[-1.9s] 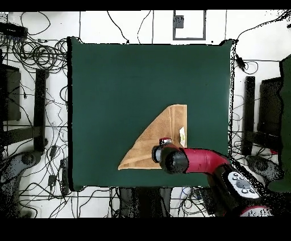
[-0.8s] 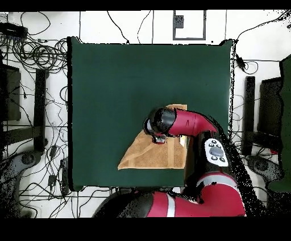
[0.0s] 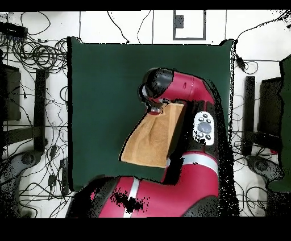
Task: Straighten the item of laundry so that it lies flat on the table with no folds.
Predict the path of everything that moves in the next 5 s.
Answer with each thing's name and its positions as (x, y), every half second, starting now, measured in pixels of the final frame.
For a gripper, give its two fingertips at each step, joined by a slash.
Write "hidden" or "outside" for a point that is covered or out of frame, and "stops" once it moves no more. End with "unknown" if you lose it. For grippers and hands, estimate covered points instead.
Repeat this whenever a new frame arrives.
tan towel: (157, 136) (149, 126) (140, 115) (132, 107) (129, 104) stops
gripper: (157, 110)/(157, 110) (147, 94)/(147, 94) (131, 85)/(131, 85) (118, 81)/(118, 81) (112, 84)/(112, 84) (114, 83)/(111, 91) (112, 84)/(109, 91) (104, 90)/(101, 99) (99, 98)/(95, 107) (99, 111)/(94, 121) (105, 123)/(100, 133)

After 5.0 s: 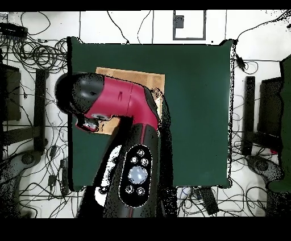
gripper: (112, 126)/(107, 136) (123, 128)/(118, 138) (127, 128)/(123, 138) (127, 122)/(125, 132) (128, 116)/(128, 125) (125, 107)/(127, 116) (124, 110)/(126, 117) (129, 116)/(129, 116) (127, 116)/(127, 116) (123, 113)/(123, 113) (121, 112)/(121, 112)

